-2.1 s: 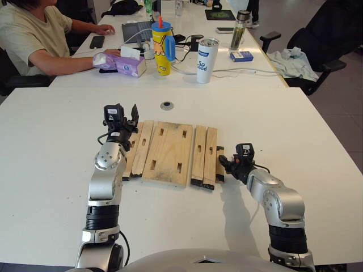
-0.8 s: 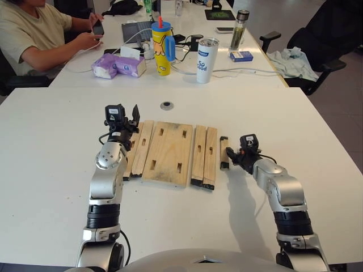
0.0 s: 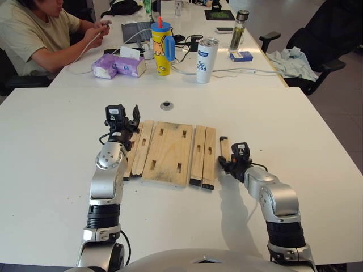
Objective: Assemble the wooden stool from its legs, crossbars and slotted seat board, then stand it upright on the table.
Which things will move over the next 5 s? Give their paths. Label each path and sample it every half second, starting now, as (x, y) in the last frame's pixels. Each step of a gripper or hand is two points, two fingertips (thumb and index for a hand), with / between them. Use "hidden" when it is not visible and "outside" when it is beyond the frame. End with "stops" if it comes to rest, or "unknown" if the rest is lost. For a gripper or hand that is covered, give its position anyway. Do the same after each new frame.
short wooden crossbar: (225, 153) (213, 138) (201, 122) (189, 107) (187, 108) (145, 118) (131, 128) (131, 131) (133, 130) (137, 130) (140, 130)
left gripper: (120, 106)/(137, 104) (139, 97)/(153, 98) (159, 89)/(168, 91) (178, 80)/(183, 84) (176, 83)/(181, 87) (130, 97)/(136, 100) (118, 109)/(123, 112) (118, 112)/(123, 114) (119, 109)/(125, 111) (116, 103)/(125, 104) (113, 98)/(125, 98)
right gripper: (218, 158)/(231, 155) (208, 144)/(220, 141) (198, 131)/(209, 126) (188, 118)/(197, 111) (186, 119)/(196, 112) (204, 122)/(213, 117) (206, 124)/(216, 119) (203, 126)/(213, 122) (201, 127)/(210, 123) (199, 129)/(209, 124) (197, 130)/(207, 125)
hand on the right: (102, 28)/(107, 27) (99, 27)/(104, 25) (97, 26)/(102, 23) (95, 26)/(99, 21) (95, 25)/(99, 20) (94, 25)/(98, 21) (96, 27)/(101, 25) (99, 27)/(105, 29) (99, 26)/(104, 27) (98, 26)/(103, 25) (98, 26)/(102, 23)

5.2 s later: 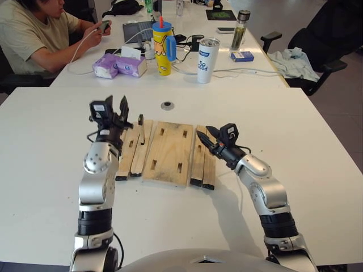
short wooden crossbar: (142, 130) (138, 130) (140, 129) (140, 129) (140, 130) (140, 130) (136, 117) (134, 99) (147, 78) (168, 70) (178, 78)
slotted wooden leg: (142, 148) (141, 148) (141, 148) (141, 148) (141, 148) (141, 148) (138, 134) (139, 117) (161, 101) (194, 97) (204, 107)
left gripper: (112, 95)/(125, 95) (116, 73)/(131, 73) (128, 88)/(144, 87) (126, 86)/(142, 86) (121, 79)/(136, 79) (134, 111)/(141, 111) (131, 101)/(137, 106) (128, 82)/(135, 90) (143, 69)/(150, 71) (163, 58)/(168, 60) (173, 67)/(179, 68)
right gripper: (196, 130)/(206, 126) (194, 129)/(204, 124) (194, 129)/(203, 124) (193, 128)/(202, 123) (193, 127)/(202, 122) (192, 129)/(202, 124) (195, 127)/(206, 123) (198, 121)/(209, 120) (203, 104)/(206, 106) (203, 96)/(213, 84) (209, 85)/(222, 74)

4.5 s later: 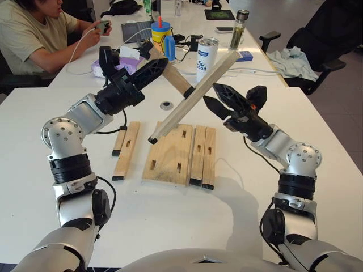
short wooden crossbar: (168, 70) (178, 78) (179, 78) (182, 78) (202, 75) (196, 100) (179, 124) (167, 137) (159, 146) (157, 137) (154, 137)
slotted wooden leg: (194, 97) (204, 107) (206, 107) (208, 108) (228, 101) (221, 118) (205, 135) (195, 139) (188, 144) (184, 137) (182, 136)
slotted wooden seat board: (168, 154) (168, 154) (168, 154) (168, 154) (167, 154) (168, 154) (168, 153) (167, 151) (167, 150) (163, 144) (162, 144)
smartphone: (103, 27) (103, 27) (103, 27) (103, 27) (101, 27) (101, 25) (102, 25) (103, 27) (107, 35) (104, 36) (104, 36)
left gripper: (163, 58)/(168, 60) (173, 67)/(179, 68) (174, 66)/(180, 67) (159, 34)/(163, 43) (159, 98)/(168, 111) (163, 153)/(170, 171) (164, 167)/(167, 187) (165, 165)/(168, 185) (165, 164)/(172, 182) (161, 158)/(170, 173) (159, 157)/(168, 172)
right gripper: (203, 96)/(213, 84) (209, 85)/(222, 74) (214, 81)/(224, 76) (218, 80)/(227, 76) (238, 78)/(244, 75) (228, 97)/(231, 99) (207, 113)/(207, 119) (191, 122)/(190, 133) (180, 131)/(178, 147) (196, 130)/(193, 148) (192, 153)/(190, 160)
hand on the left: (105, 24)/(111, 22) (105, 24)/(110, 22) (105, 24)/(110, 22) (104, 24)/(110, 22) (103, 24)/(108, 22) (102, 24)/(107, 21) (102, 24)/(107, 21) (104, 25)/(108, 23) (108, 33)/(114, 31) (105, 33)/(111, 31) (104, 34)/(109, 31)
hand on the right: (94, 26)/(99, 22) (94, 26)/(99, 22) (95, 26)/(99, 22) (95, 26)/(99, 22) (93, 26)/(98, 22) (96, 26)/(101, 25) (98, 26)/(103, 26) (98, 27)/(103, 24) (98, 35)/(103, 30) stops

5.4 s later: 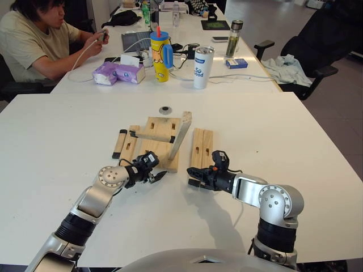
short wooden crossbar: (153, 137) (154, 137) (161, 136) (167, 134) (168, 132) stops
slotted wooden leg: (180, 136) (181, 137) (188, 135) (195, 132) (197, 129) (197, 127) stops
slotted wooden leg: (196, 157) (197, 157) (201, 155) (205, 153) (222, 87) (226, 55) (201, 96) (194, 128) (171, 139) (142, 145) (117, 134)
slotted wooden leg: (207, 159) (209, 156) (214, 154) (218, 152) (220, 152) stops
slotted wooden seat board: (161, 144) (162, 144) (166, 143) (170, 142) (170, 139) stops
smartphone: (103, 36) (105, 37) (106, 37) (107, 36) (105, 30) (104, 26) (104, 26) (104, 27) (103, 26) (102, 25) (100, 25)
left gripper: (158, 156)/(167, 171) (159, 158)/(170, 172) (166, 156)/(176, 170) (172, 155)/(181, 168) (172, 149)/(185, 165) (174, 139)/(187, 159) (173, 98)/(180, 112) (176, 95)/(180, 105) (155, 107)/(157, 115) (126, 121)/(129, 127) (102, 113)/(106, 119)
right gripper: (189, 171)/(187, 169) (196, 173)/(193, 169) (202, 165)/(197, 163) (209, 158)/(200, 156) (228, 99)/(215, 95) (237, 68)/(222, 68) (220, 110)/(211, 122) (212, 136)/(208, 152) (202, 144)/(198, 157) (190, 149)/(186, 160) (179, 149)/(170, 154)
hand on the left: (103, 34)/(108, 31) (108, 35)/(113, 33) (108, 34)/(113, 32) (108, 33)/(113, 31) (106, 27)/(111, 24) (104, 23)/(109, 20) (103, 23)/(108, 20) (104, 24)/(109, 21) (104, 23)/(108, 21) (102, 23)/(107, 20) (100, 23)/(104, 22)
hand on the right: (97, 36)/(102, 33) (97, 37)/(102, 33) (99, 36)/(104, 32) (100, 36)/(105, 32) (99, 29)/(104, 25) (98, 26)/(104, 22) (98, 26)/(104, 23) (99, 27)/(105, 24) (98, 26)/(104, 23) (96, 25)/(102, 22) (95, 26)/(99, 21)

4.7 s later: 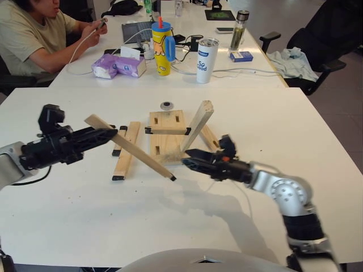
short wooden crossbar: (168, 130) (170, 130) (180, 126) (181, 126) (181, 126) (185, 127) (186, 127) stops
slotted wooden leg: (197, 127) (199, 126) (207, 119) (209, 117) (208, 117) (212, 118) stops
slotted wooden leg: (130, 147) (108, 125) (130, 124) (140, 128) (145, 126) (156, 127) (161, 128) stops
slotted wooden seat board: (170, 137) (170, 137) (174, 135) (175, 134) (175, 134) (178, 135) stops
smartphone: (101, 25) (99, 26) (99, 23) (100, 23) (99, 23) (103, 25) (105, 28) (105, 32) (108, 33) stops
left gripper: (115, 126)/(118, 131) (94, 105)/(98, 110) (117, 106)/(124, 114) (130, 112)/(135, 121) (137, 109)/(142, 121) (154, 110)/(158, 123) (161, 112)/(165, 125) stops
right gripper: (185, 151)/(181, 160) (175, 148)/(162, 150) (182, 149)/(169, 155) (181, 149)/(168, 157) (180, 149)/(167, 157) (179, 150)/(166, 159) (181, 135)/(169, 144) (185, 98)/(173, 108) (178, 109)/(168, 118) (189, 136)/(180, 144) (189, 148)/(179, 153)
hand on the left: (102, 23)/(107, 20) (99, 24)/(102, 23) (99, 22)/(103, 19) (100, 22)/(105, 19) (100, 22)/(105, 18) (103, 23)/(108, 20) (105, 27)/(110, 24) (105, 31)/(110, 28) (108, 31)/(112, 29) stops
hand on the right: (96, 25)/(101, 22) (95, 26)/(98, 20) (95, 26)/(100, 24) (94, 25)/(99, 21) (93, 25)/(98, 20) (96, 26)/(101, 22) (99, 29)/(103, 25) (100, 33)/(104, 29) stops

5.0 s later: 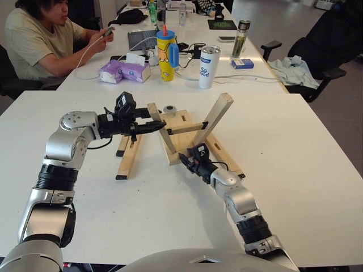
short wooden crossbar: (187, 129) (184, 129) (185, 129) (184, 130) (185, 130) (180, 128) (174, 126) (171, 125) (171, 125) (168, 124) (163, 121)
slotted wooden leg: (213, 120) (209, 117) (210, 118) (209, 118) (210, 120) (205, 121) (200, 121) (197, 121) (197, 121) (195, 119) (189, 116)
slotted wooden leg: (162, 128) (158, 130) (159, 131) (159, 131) (161, 133) (154, 128) (147, 123) (143, 120) (143, 120) (141, 118) (136, 117)
slotted wooden seat board: (180, 137) (175, 137) (175, 137) (175, 138) (176, 139) (175, 136) (173, 134) (172, 132) (172, 132) (170, 131) (166, 129)
smartphone: (108, 32) (101, 27) hidden (104, 33) (105, 35) (104, 32) (102, 28) (102, 26) stops
left gripper: (162, 112)/(166, 124) (150, 128)/(157, 142) (176, 0)/(186, 3) (144, 27)/(172, 33) (148, 74)/(172, 79) (138, 93)/(158, 95) (128, 112)/(145, 112) (118, 125)/(133, 123) (105, 117)/(123, 115) (102, 108)/(122, 108) (109, 124)/(124, 128)
right gripper: (189, 148)/(179, 153) (187, 147)/(176, 152) (187, 147)/(176, 152) (185, 147)/(175, 153) (185, 148)/(175, 153) (177, 145)/(167, 150) (170, 143)/(159, 147) (168, 146)/(158, 151) (207, 132)/(196, 137) (239, 109)/(226, 111) (221, 118)/(209, 122)
hand on the left: (108, 30)/(113, 28) (102, 26)/(106, 23) outside (103, 31)/(107, 29) (105, 33)/(110, 31) (104, 30)/(109, 27) (103, 26)/(107, 24) (103, 24)/(107, 21) stops
hand on the right: (101, 33)/(105, 29) (95, 28)/(100, 24) outside (97, 33)/(102, 29) (100, 36)/(106, 33) (98, 32)/(104, 30) (96, 29)/(102, 26) (96, 26)/(100, 23) stops

